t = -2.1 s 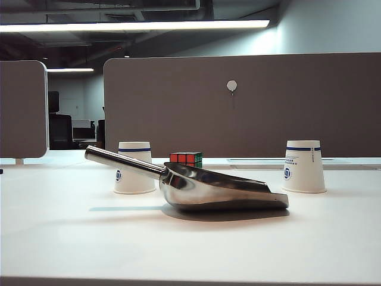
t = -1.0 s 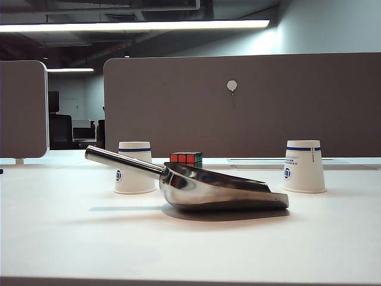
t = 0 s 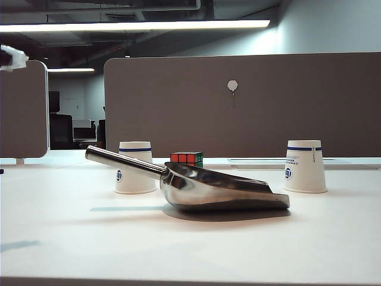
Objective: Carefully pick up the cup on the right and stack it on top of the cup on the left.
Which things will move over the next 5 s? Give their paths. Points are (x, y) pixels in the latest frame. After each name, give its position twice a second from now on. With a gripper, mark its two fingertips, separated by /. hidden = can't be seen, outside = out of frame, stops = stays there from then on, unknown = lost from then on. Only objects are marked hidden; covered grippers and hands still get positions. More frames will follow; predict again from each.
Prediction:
robot's left gripper: (10, 60)/(10, 60) (9, 16)/(9, 16) stops
robot's right gripper: outside outside outside outside outside outside (342, 36)/(374, 41) (320, 79)/(351, 87) (296, 111)/(329, 119) (294, 112)/(326, 119) (291, 135)/(328, 139)

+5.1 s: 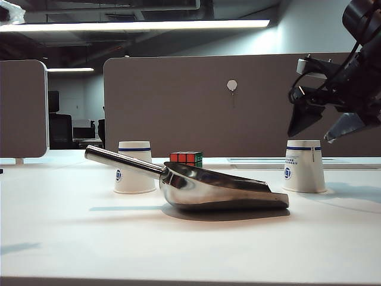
white paper cup with blue stripe: (304, 167) (304, 167) (304, 167) (304, 167) (304, 167) (303, 167) (303, 167) (300, 165) (262, 131) (205, 80) (164, 75)
robot's right gripper: (291, 135)/(328, 139) (288, 133)/(324, 135) (289, 137)/(325, 138) (284, 145)/(318, 145) (287, 144)/(315, 144) (288, 144)/(313, 144) (290, 145)/(313, 145) (290, 145)/(312, 145) (277, 127)/(297, 130) (226, 64)/(244, 70) (165, 36)/(185, 45)

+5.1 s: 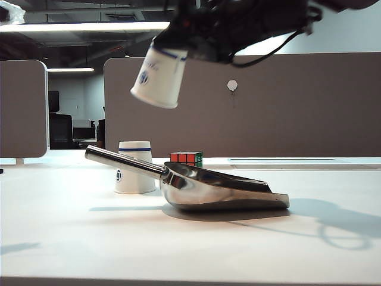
white paper cup with blue stripe: (160, 76) (146, 87) (139, 110) (141, 138) (144, 151) (147, 156) (149, 160) stops
white paper cup with blue stripe: (135, 168) (135, 168) (135, 168) (140, 168) (143, 169) (146, 169) (148, 170) stops
robot's left gripper: (9, 19)/(9, 19) (9, 19)/(9, 19) (9, 19)/(9, 19) (9, 19)/(9, 19) (9, 19)/(9, 19) (9, 19)/(9, 19) (9, 19)/(9, 19) (9, 19)/(9, 19) (9, 19)/(9, 19) (8, 21)/(8, 21) outside
robot's right gripper: (160, 41)/(181, 50) (136, 59)/(158, 65) (133, 83)/(154, 88) (132, 102)/(153, 105) (136, 127)/(157, 130) (138, 131)/(159, 133) (140, 141)/(162, 143) (140, 151)/(166, 154) (134, 119)/(162, 125) (191, 61)/(218, 67) (308, 31)/(332, 35)

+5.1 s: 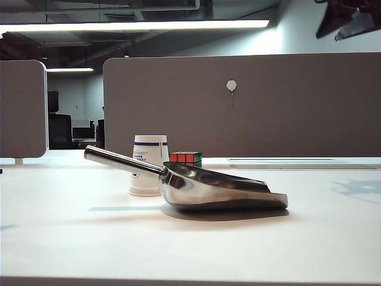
robot's right gripper: (317, 32)/(335, 34) (354, 34)/(372, 37) outside outside outside outside outside outside outside outside outside

